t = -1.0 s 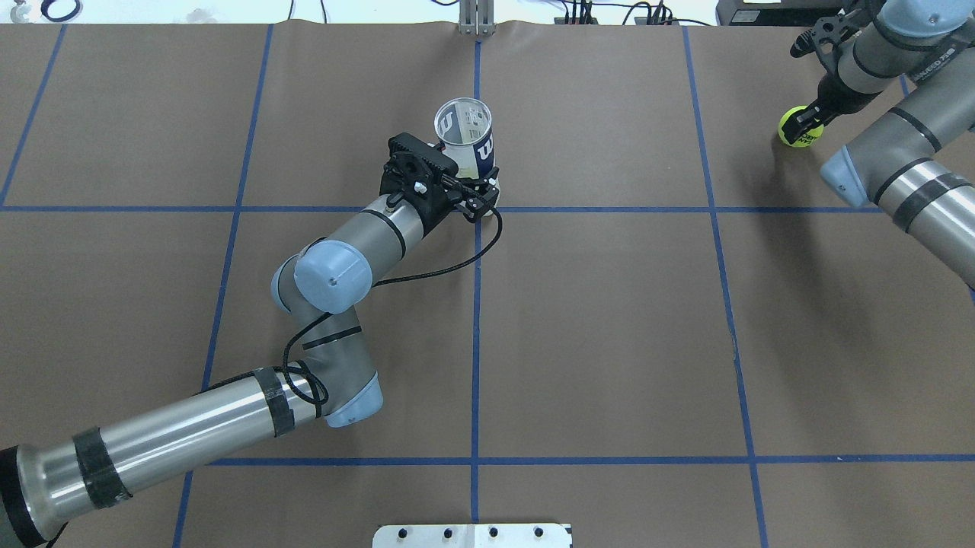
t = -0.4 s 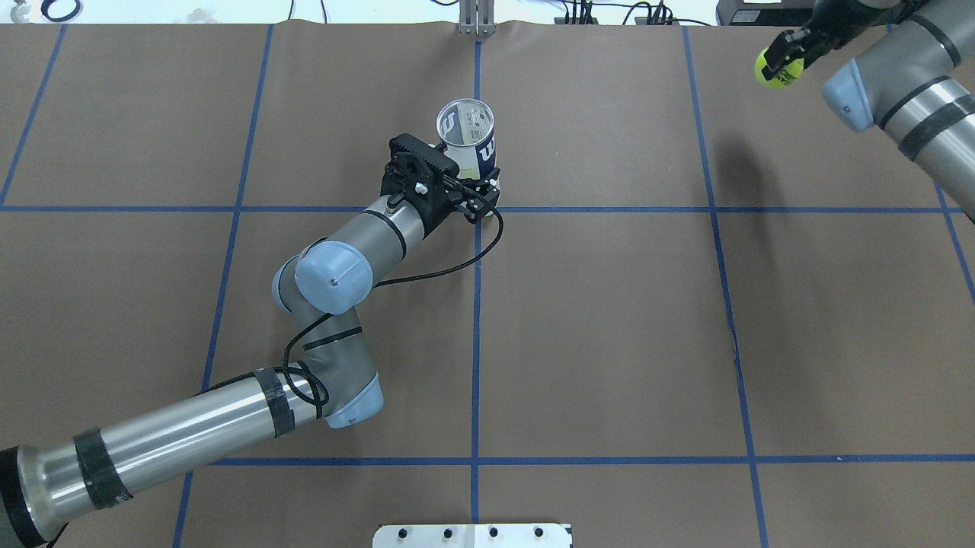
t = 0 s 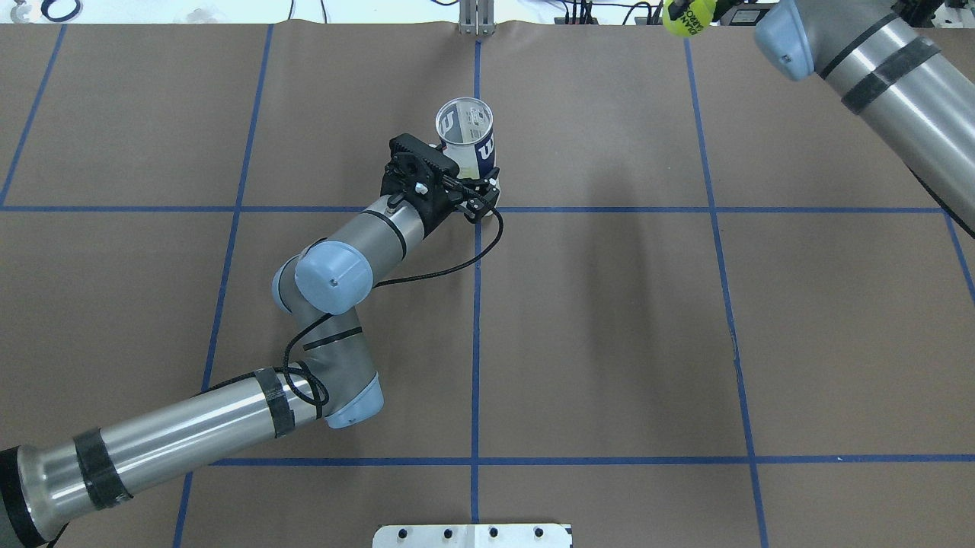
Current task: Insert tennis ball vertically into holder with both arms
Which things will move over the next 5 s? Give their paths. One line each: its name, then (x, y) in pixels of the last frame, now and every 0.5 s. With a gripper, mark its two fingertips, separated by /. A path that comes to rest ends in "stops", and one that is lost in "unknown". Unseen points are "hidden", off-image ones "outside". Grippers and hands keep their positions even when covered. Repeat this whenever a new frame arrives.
yellow tennis ball: (687, 12) (553, 8) (461, 43) (455, 82) (464, 108) (471, 151) (472, 186) stops
robot's left gripper: (451, 145)/(495, 170) (452, 145)/(495, 170) (453, 145)/(495, 170) (454, 144)/(496, 169) (454, 144)/(496, 169) (454, 144)/(496, 169) (453, 144)/(496, 169) (449, 145)/(497, 174) (450, 150)/(498, 179) (421, 172)/(468, 201) (364, 211)/(407, 245)
robot's right gripper: (669, 17)/(706, 18) (524, 3)/(566, 14) (438, 45)/(484, 55) (433, 81)/(478, 90) (448, 95)/(492, 103) (433, 110)/(498, 119) (434, 113)/(500, 122) (435, 115)/(502, 123) (436, 115)/(503, 123) (457, 74)/(528, 89) outside/(650, 9)

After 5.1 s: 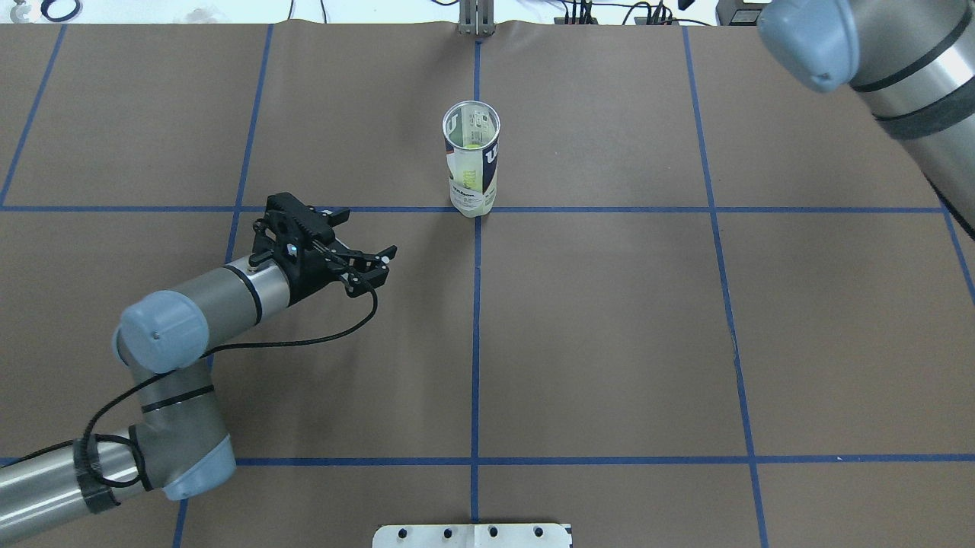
robot's left gripper: (353, 211)/(396, 246) (275, 161)/(322, 194) (168, 111)/(223, 138) (123, 111)/(180, 129) (94, 97)/(154, 113) outside/(3, 105) outside outside outside stops
robot's right gripper: outside/(675, 7) (784, 11)/(844, 17) (877, 86)/(935, 80) (901, 124)/(958, 118) (912, 140)/(970, 134) (934, 170)/outside (953, 196)/outside outside outside outside outside

